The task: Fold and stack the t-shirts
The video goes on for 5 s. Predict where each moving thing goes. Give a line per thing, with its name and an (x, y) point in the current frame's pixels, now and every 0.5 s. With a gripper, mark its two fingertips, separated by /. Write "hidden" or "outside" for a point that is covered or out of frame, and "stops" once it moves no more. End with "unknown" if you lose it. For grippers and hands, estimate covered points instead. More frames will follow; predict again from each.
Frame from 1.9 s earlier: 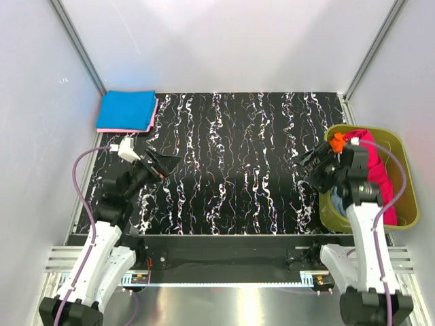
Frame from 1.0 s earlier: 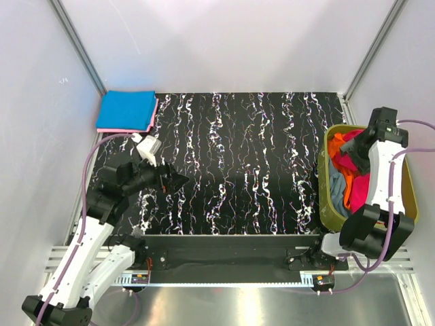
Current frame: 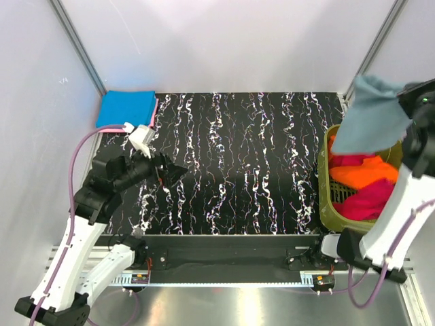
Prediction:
grey-blue t-shirt: (371, 118) (310, 119) (197, 152) (195, 152) (195, 152) (195, 152) (194, 152) (214, 146) (225, 145) (231, 162) (233, 170)
orange t-shirt: (361, 168) (357, 181) stops
crimson t-shirt: (363, 185) (361, 176) stops
robot's left gripper: (169, 160)/(188, 168) (165, 159)/(183, 158) (162, 160)/(176, 154) (162, 167)/(175, 160) (161, 161)/(171, 152) (159, 163)/(170, 154) (161, 162)/(165, 159) (153, 139)/(153, 139) (148, 131)/(158, 127) (185, 142)/(195, 136) (217, 132)/(231, 126)
robot's right gripper: (411, 86)/(411, 86) (323, 51)/(323, 51) (254, 153)/(264, 164) (246, 161)/(256, 166) (232, 137)/(240, 142) (220, 137)/(227, 142) (223, 142)/(223, 142) (239, 129)/(239, 129) (246, 93)/(246, 93) (278, 181)/(278, 181) (281, 209)/(281, 209)

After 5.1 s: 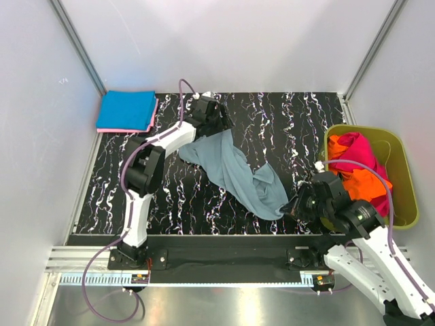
grey-blue t-shirt: (233, 170) (234, 148) (230, 134) (215, 149) (219, 183) (221, 185) (222, 182) (225, 175) (227, 170) stops
robot's left gripper: (218, 131)/(232, 125) (224, 121)/(224, 121) (158, 39)/(158, 39) (148, 146)/(148, 146) (137, 175)/(151, 161) (177, 169)/(191, 165) (192, 161)/(206, 157) (202, 142)/(215, 138) (179, 142)/(195, 140) (192, 168)/(203, 167) (190, 171)/(193, 171)
robot's right gripper: (282, 210)/(282, 210) (288, 203)/(288, 203) (293, 123)/(293, 123) (292, 156)/(292, 156) (275, 216)/(289, 222) (252, 177)/(261, 179) (255, 164)/(260, 166) (265, 148)/(272, 152) (271, 151)/(285, 156) (274, 172)/(288, 177) (273, 172)/(286, 177)

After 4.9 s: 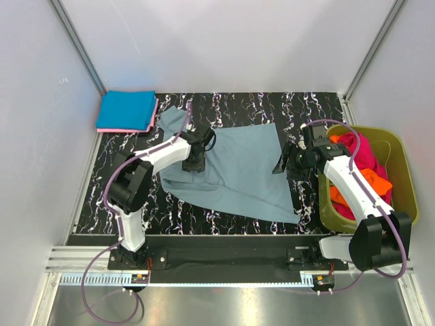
grey-blue t-shirt: (228, 169) (226, 169) (224, 169) (223, 168) (223, 168) (223, 168) (223, 168) (223, 168) (218, 167) (212, 168) (209, 170)
robot's left gripper: (190, 170)/(197, 170) (172, 170)/(172, 170) (134, 184)/(145, 177) (198, 156)/(201, 156) (204, 156)/(209, 156) (199, 162)/(204, 161) (199, 161)/(202, 161) (195, 158)/(195, 158) (161, 178)/(161, 178) (138, 207)/(138, 207) (144, 204)/(144, 204)
robot's right gripper: (273, 172)/(286, 178) (272, 177)/(285, 182) (266, 179)/(284, 187) (268, 182)/(283, 191) (270, 183)/(285, 191) (270, 184)/(285, 192) (270, 184)/(285, 192) (275, 187)/(286, 194) (281, 195)/(290, 206) (268, 204)/(279, 211) (255, 173)/(268, 179)

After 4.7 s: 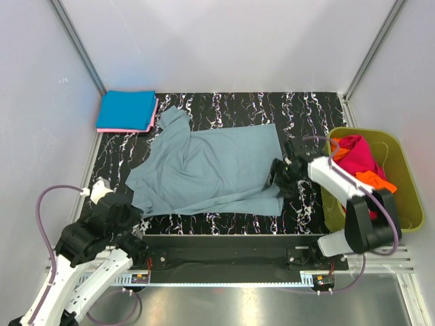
grey-blue t-shirt: (209, 169) (209, 171) (209, 171) (216, 164) (223, 156) stops
robot's left gripper: (141, 211)/(141, 211) (163, 194)/(163, 194) (171, 182)/(178, 179) (196, 146)/(201, 144) (167, 161)/(174, 158) (165, 186)/(171, 183) (166, 188)/(171, 185) (164, 190)/(169, 187) (164, 190)/(166, 189) stops
robot's right gripper: (263, 190)/(276, 197) (252, 169)/(264, 174) (252, 157)/(264, 163) (266, 139)/(279, 145) (277, 133)/(298, 140) (279, 153)/(299, 162) (277, 154)/(296, 163) (276, 154)/(295, 163) (275, 154)/(294, 163) (274, 155)/(293, 164) (272, 158)/(291, 167)

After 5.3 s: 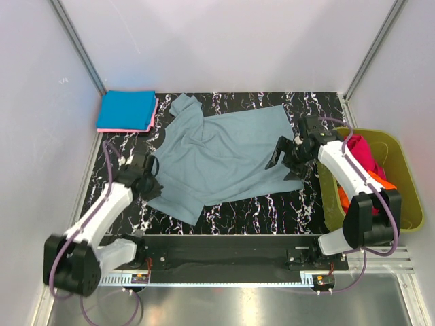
robot's left gripper: (158, 194)/(158, 194) (161, 193)/(161, 193) (167, 189)/(167, 189) (168, 188)/(168, 188) (169, 189)/(169, 189) (168, 186)/(168, 186) stops
robot's right gripper: (267, 168)/(284, 178) (283, 179)/(291, 188) (289, 171)/(294, 177) (292, 172)/(296, 177) (294, 176)/(294, 176) (294, 176)/(296, 179) (292, 176)/(298, 180) (292, 173)/(297, 177) (293, 176)/(296, 178) (294, 177)/(297, 179) (294, 179)/(297, 182)

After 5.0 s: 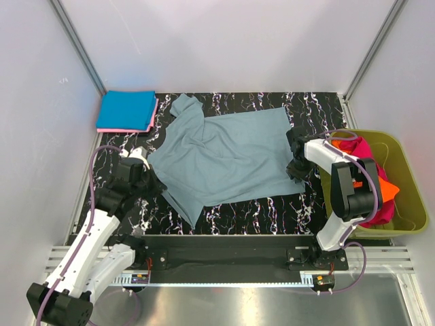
grey-blue t-shirt: (223, 158) (223, 158) (224, 156) (220, 143) (201, 126) (170, 152) (182, 199) (228, 186) (224, 161) (223, 158) (220, 152)
robot's left gripper: (166, 187)/(166, 187) (166, 188)/(166, 188) (164, 181)/(164, 181) (145, 144)/(145, 144) (101, 70)/(101, 70) outside (72, 60)/(72, 60) (156, 95)/(156, 95) (166, 88)/(166, 88) (158, 76)/(158, 76) (133, 61)/(133, 61)
robot's right gripper: (294, 180)/(297, 182) (296, 181)/(297, 183) (299, 180)/(299, 180) (294, 140)/(294, 140) (296, 82)/(296, 82) (349, 85)/(349, 85) (310, 88)/(310, 88) (286, 116)/(286, 116) (290, 107)/(290, 107) (302, 105)/(302, 105) (312, 95)/(312, 95)

